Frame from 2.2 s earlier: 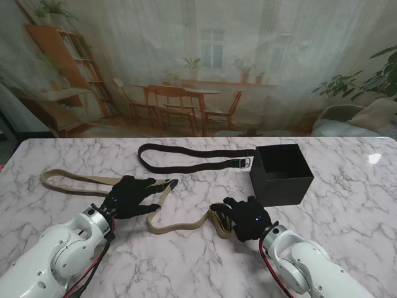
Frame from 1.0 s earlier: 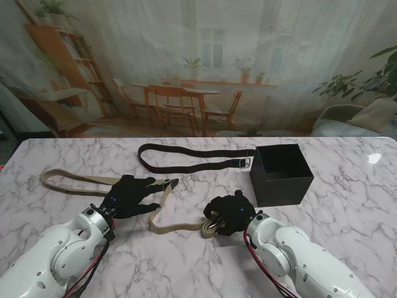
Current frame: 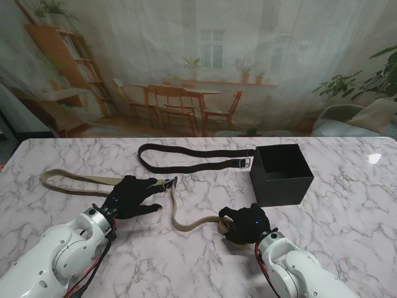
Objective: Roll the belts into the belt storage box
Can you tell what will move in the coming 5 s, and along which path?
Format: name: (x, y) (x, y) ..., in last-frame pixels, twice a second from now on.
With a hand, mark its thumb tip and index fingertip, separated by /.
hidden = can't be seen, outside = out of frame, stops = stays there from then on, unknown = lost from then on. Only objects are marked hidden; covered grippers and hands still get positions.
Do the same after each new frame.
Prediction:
tan woven belt: (209, 220) (209, 221) (210, 222) (209, 225) (209, 228) (208, 227) (208, 227) (210, 229) (215, 234) (218, 237) (220, 240)
right robot hand: (225, 237)/(220, 215) (224, 238)/(221, 218) (224, 237)/(218, 226) (225, 238)/(216, 234) (229, 240)/(215, 237) (228, 243)/(213, 235) (225, 245)/(215, 236) (223, 246)/(216, 236) (223, 244)/(216, 234) (219, 245)/(217, 234) (220, 257)/(221, 239)

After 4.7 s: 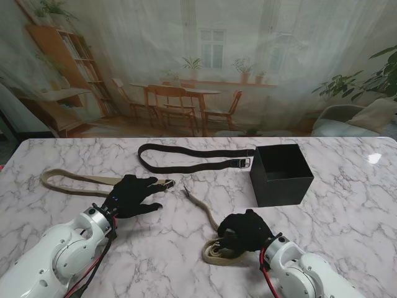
left robot hand: (162, 206)/(158, 179) (162, 206)/(158, 179) (162, 206)/(158, 179) (162, 207)/(158, 179) (170, 217)/(174, 189) (178, 222)/(190, 195) (182, 217)/(197, 196) (182, 212)/(190, 203) (174, 215)/(178, 209) (171, 222)/(173, 217) (180, 237)/(184, 232)
right robot hand: (215, 247)/(220, 235) (223, 265)/(222, 242) (224, 255)/(220, 235) (224, 246)/(215, 228) (223, 246)/(213, 226) (223, 246)/(211, 227) (223, 247)/(210, 228) (223, 247)/(210, 228) (222, 247)/(212, 220) (222, 246)/(216, 220) (218, 245)/(217, 223)

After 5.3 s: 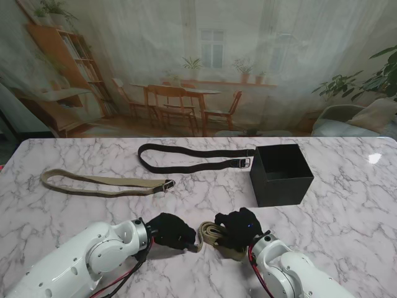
left robot hand: (190, 248)/(194, 243) (195, 260)/(206, 247) (199, 258)/(209, 245) (201, 256)/(209, 243) (201, 255)/(208, 243) (195, 257)/(202, 243) (180, 248)/(186, 233) (167, 231)/(170, 215) (164, 227)/(166, 212) (161, 225)/(163, 210) (161, 226)/(163, 211)
right robot hand: (215, 243)/(216, 222) (215, 239)/(215, 221) (212, 238)/(213, 217) (210, 250)/(209, 214) (210, 247)/(205, 211) (213, 241)/(206, 209) (213, 241)/(207, 211) (214, 242)/(208, 215) (214, 242)/(205, 219) (212, 243)/(204, 221) (203, 245)/(198, 222)

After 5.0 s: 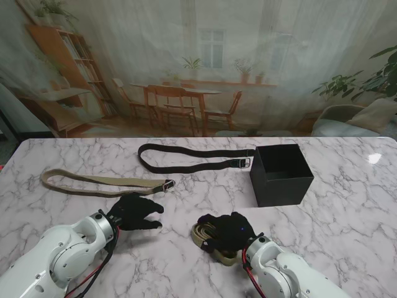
right robot hand: (203, 245)/(198, 222) (196, 248)/(196, 220) (199, 250)/(194, 223) (198, 254)/(191, 230) (188, 263)/(186, 248) (191, 262)/(193, 242) (194, 257)/(193, 231) (189, 252)/(189, 219) (194, 253)/(190, 219) (208, 257)/(195, 220) (216, 254)/(199, 219)

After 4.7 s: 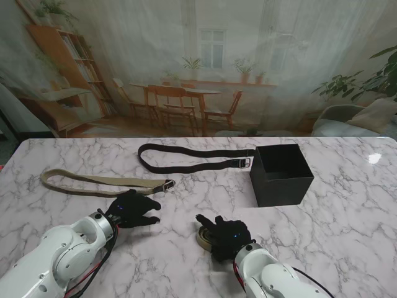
tan woven belt: (220, 243) (223, 242) (236, 222) (257, 187) (278, 164) (283, 164) (280, 172) (279, 177) stops
left robot hand: (159, 221)/(160, 207) (160, 221)/(161, 208) (159, 220)/(160, 207) (159, 219)/(160, 206) (159, 218)/(160, 206) (160, 218)/(160, 206) (160, 218)/(161, 206) (161, 219)/(162, 206) (157, 213)/(157, 200) (149, 206)/(149, 192) (134, 205)/(138, 189)
right robot hand: (213, 255)/(197, 217) (218, 253)/(200, 222) (230, 227)/(215, 200) (252, 192)/(237, 166) (274, 169)/(256, 144) (278, 165)/(261, 144) (273, 168)/(260, 150) (276, 169)/(263, 150) (279, 169)/(268, 145) (278, 172)/(270, 144) (273, 186)/(267, 158)

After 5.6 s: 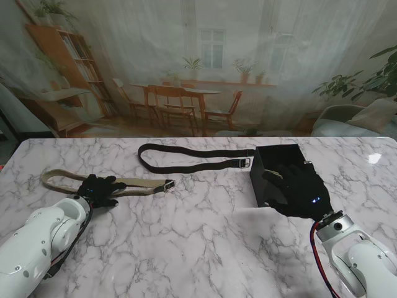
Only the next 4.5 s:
tan belt with silver buckle: (107, 184) (107, 185) (107, 186) (107, 187) (108, 189) (113, 191) (123, 194) (136, 197) (148, 201) (151, 204)
left robot hand: (118, 204)/(126, 186) (117, 206)/(124, 188) (116, 208)/(121, 191) (114, 208)/(118, 193) (116, 206)/(120, 195) (129, 204)/(134, 193) (146, 200)/(152, 190) (162, 197)/(169, 188) (179, 195)/(185, 186) (182, 195)/(189, 187)
right robot hand: (266, 202)/(263, 174) (266, 203)/(263, 175) (266, 203)/(264, 175) (266, 203)/(264, 176) (265, 205)/(264, 178) (250, 216)/(247, 185) (233, 220)/(229, 186) (222, 217)/(216, 182) (210, 214)/(203, 178) (201, 214)/(200, 185)

